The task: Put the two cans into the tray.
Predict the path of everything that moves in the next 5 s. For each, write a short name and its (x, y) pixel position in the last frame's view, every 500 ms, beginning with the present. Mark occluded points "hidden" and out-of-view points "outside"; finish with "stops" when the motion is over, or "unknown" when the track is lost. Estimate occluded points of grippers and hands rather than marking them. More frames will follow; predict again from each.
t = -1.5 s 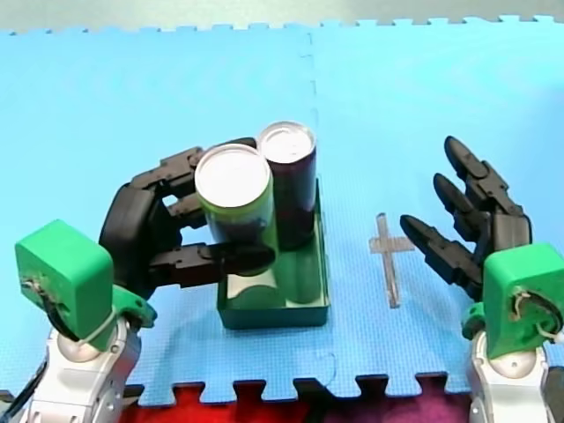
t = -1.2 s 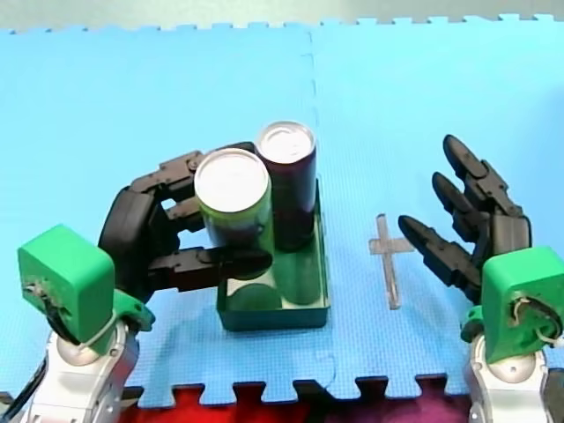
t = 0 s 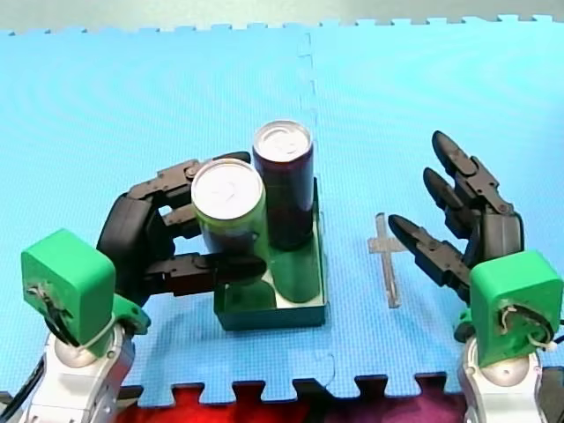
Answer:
green can: (230, 222) (233, 229) (235, 239) (237, 242) (242, 244) (248, 243) stops
robot's left hand: (262, 226) (258, 238) (258, 250) (259, 251) (265, 256) (266, 262) (248, 259) (245, 256) (206, 242) (162, 216) (144, 201)
robot's right hand: (400, 193) (395, 192) (390, 193) (387, 194) (383, 192) (381, 190) (384, 187) (391, 188) (394, 190) (400, 194) (400, 195)

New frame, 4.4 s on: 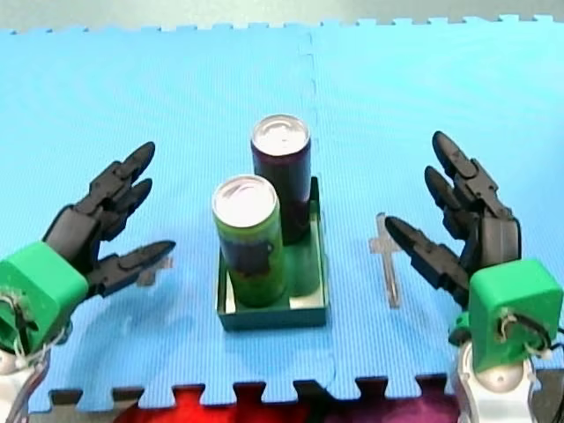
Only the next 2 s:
robot's left hand: (163, 218) (151, 204) (113, 194) (123, 201) (141, 220)
robot's right hand: (399, 193) (400, 195) (405, 194) (412, 198) (402, 208)

